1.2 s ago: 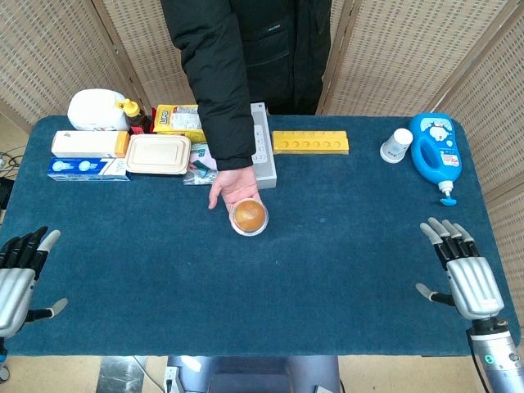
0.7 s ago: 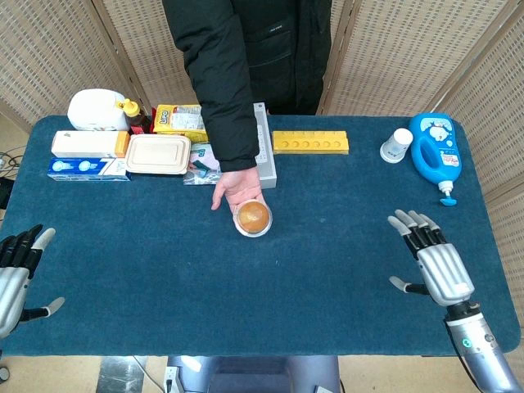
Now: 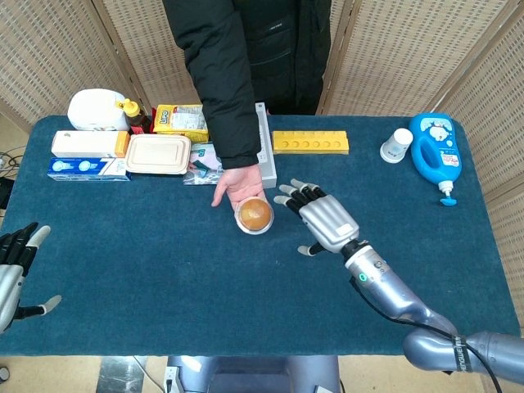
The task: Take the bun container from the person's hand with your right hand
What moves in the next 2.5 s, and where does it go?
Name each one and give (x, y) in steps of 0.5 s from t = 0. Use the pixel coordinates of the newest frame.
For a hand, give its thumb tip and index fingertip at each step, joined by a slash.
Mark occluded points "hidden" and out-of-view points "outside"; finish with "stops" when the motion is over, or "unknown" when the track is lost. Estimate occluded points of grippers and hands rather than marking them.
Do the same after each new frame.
clear round bun container: (255, 215) (255, 215) (261, 214) (291, 213) (326, 227) (314, 240)
right robot hand: (298, 249)/(274, 199) (269, 242)/(248, 201) (262, 232)/(249, 201) (292, 231)/(282, 197) (328, 242)/(320, 210) (345, 250)/(334, 203)

